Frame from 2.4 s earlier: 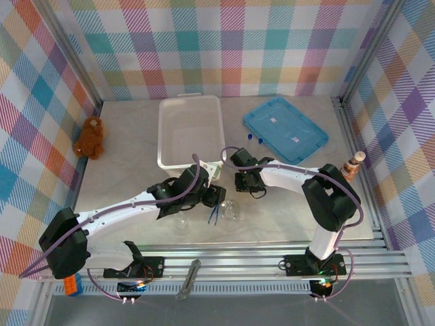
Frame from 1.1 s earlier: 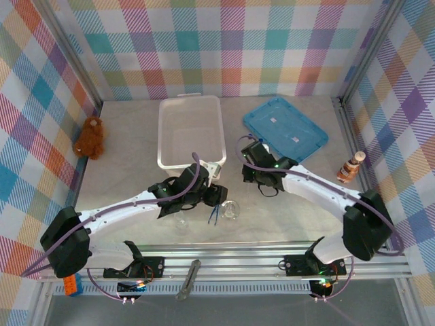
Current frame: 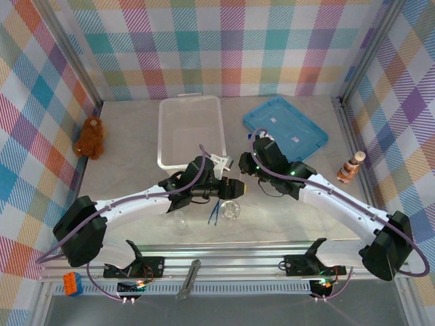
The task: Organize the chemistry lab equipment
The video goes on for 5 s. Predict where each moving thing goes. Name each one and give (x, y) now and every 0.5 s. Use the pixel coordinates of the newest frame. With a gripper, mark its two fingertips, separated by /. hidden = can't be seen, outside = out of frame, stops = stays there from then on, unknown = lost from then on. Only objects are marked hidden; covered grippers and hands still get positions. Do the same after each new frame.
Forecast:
test tube with blue cap: (241, 174) (240, 173) (239, 173) (237, 172) (237, 170) (237, 170) (237, 169) (237, 169) (237, 169) (254, 172) (266, 173)
robot's left gripper: (238, 186)/(246, 187) (242, 184)/(246, 185) (241, 185)/(242, 185) (237, 184)/(239, 185) (236, 186)/(238, 186) (235, 185)/(236, 186) (235, 185)/(236, 186) (235, 185)/(236, 186) (232, 184)/(238, 186) (229, 181)/(237, 184) (229, 181)/(237, 184)
robot's right gripper: (242, 159)/(246, 160) (241, 159)/(245, 160) (239, 159)/(246, 161) (239, 156)/(250, 159) (239, 154)/(249, 158) (232, 155)/(242, 158) (236, 155)/(243, 157) (235, 160)/(239, 161) (236, 160)/(240, 161) (255, 153)/(259, 153) (274, 151)/(279, 151)

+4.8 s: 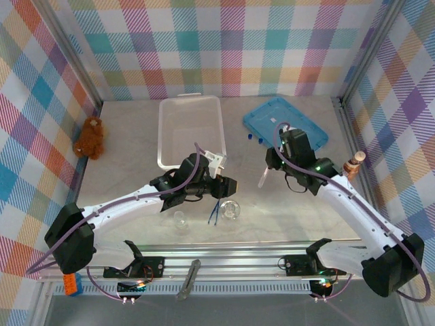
test tube with blue cap: (266, 173) hidden hidden hidden hidden hidden hidden hidden hidden (266, 157) (266, 157)
robot's left gripper: (229, 181)/(237, 184) (229, 181)/(237, 183) (227, 181)/(235, 184) (225, 182)/(233, 185) (225, 182)/(233, 185) (225, 182)/(233, 185) (224, 183)/(232, 185) (218, 186)/(227, 188) (215, 187)/(223, 190) (221, 198)/(229, 204) (226, 201)/(234, 208)
robot's right gripper: (269, 154)/(273, 154) (277, 144)/(282, 144) (270, 141)/(275, 141) (268, 143)/(273, 143) (269, 143)/(274, 143) (267, 144)/(272, 144) (266, 145)/(272, 145) (271, 142)/(278, 142) (272, 151)/(281, 151) (260, 168)/(273, 167) (261, 177)/(274, 177)

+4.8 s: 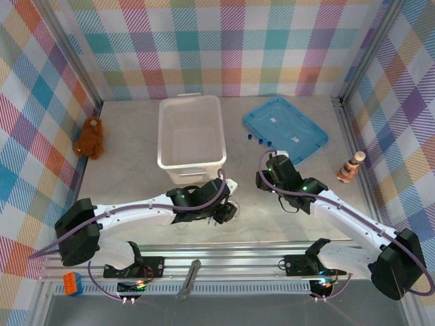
glass flask: (230, 210) (230, 210) (230, 210) (229, 210) (229, 209) (236, 188) (225, 155) (205, 142) hidden hidden hidden
robot's left gripper: (224, 203)/(233, 210) (227, 199)/(236, 205) (226, 200)/(233, 205) (227, 201)/(232, 205) (227, 202)/(231, 205) (237, 182)/(241, 185) (219, 144)/(224, 146) (199, 135)/(204, 136) (201, 144)/(206, 145) (203, 149)/(207, 150) (205, 151)/(209, 152)
robot's right gripper: (260, 176)/(274, 176) (260, 177)/(274, 177) (260, 179)/(274, 179) (260, 178)/(274, 179) (260, 178)/(274, 179) (262, 177)/(276, 177) (261, 177)/(275, 177) (254, 173)/(268, 173) (250, 174)/(264, 173) stops

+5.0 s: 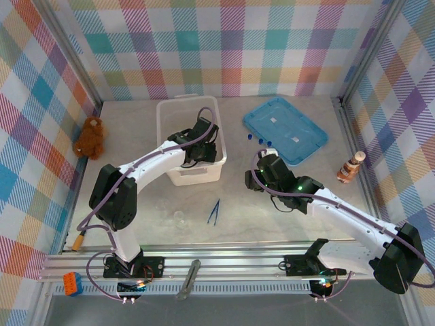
robot's left gripper: (205, 151)/(209, 152) (198, 149)/(202, 150) (197, 153)/(201, 153) (197, 156)/(202, 156) (195, 156)/(205, 156) (190, 141)/(202, 141) (176, 156)/(190, 157) (169, 195)/(182, 197) (168, 208)/(182, 210) (172, 213)/(186, 215) (174, 214)/(184, 215)
robot's right gripper: (249, 175)/(262, 174) (248, 176)/(262, 175) (248, 177)/(261, 175) (247, 177)/(261, 176) (247, 176)/(261, 175) (246, 174)/(261, 173) (241, 175)/(256, 173) (236, 178)/(250, 175) (234, 180)/(248, 177) (223, 187)/(237, 182) (221, 189)/(235, 183)

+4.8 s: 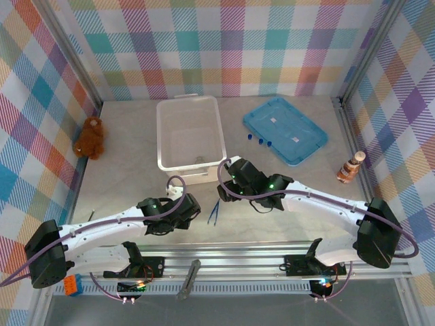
robot's left gripper: (173, 214)/(185, 215) (175, 214)/(183, 215) (176, 207)/(184, 208) (178, 185)/(186, 186) (175, 156)/(184, 158) (172, 140)/(180, 141) (175, 139)/(183, 138) (177, 145)/(184, 145) (179, 151)/(186, 151) (180, 154)/(187, 154) (180, 156)/(188, 156)
robot's right gripper: (222, 189)/(236, 183) (221, 188)/(235, 182) (221, 188)/(235, 182) (219, 185)/(233, 178) (216, 177)/(230, 169) (209, 169)/(224, 160) stops

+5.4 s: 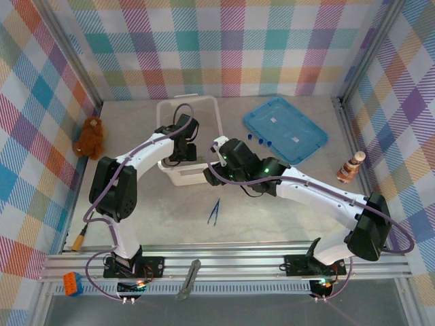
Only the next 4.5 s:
robot's left gripper: (179, 156)/(190, 156) (173, 141)/(187, 140) (164, 148)/(180, 149) (152, 186)/(168, 186) (152, 204)/(170, 204) (151, 208)/(170, 206) (152, 207)/(171, 205) (155, 206)/(170, 204) (156, 206)/(169, 204) (155, 203)/(167, 202)
robot's right gripper: (208, 171)/(223, 162) (207, 171)/(223, 162) (209, 173)/(224, 164) (212, 177)/(227, 168) (213, 179)/(228, 170) stops

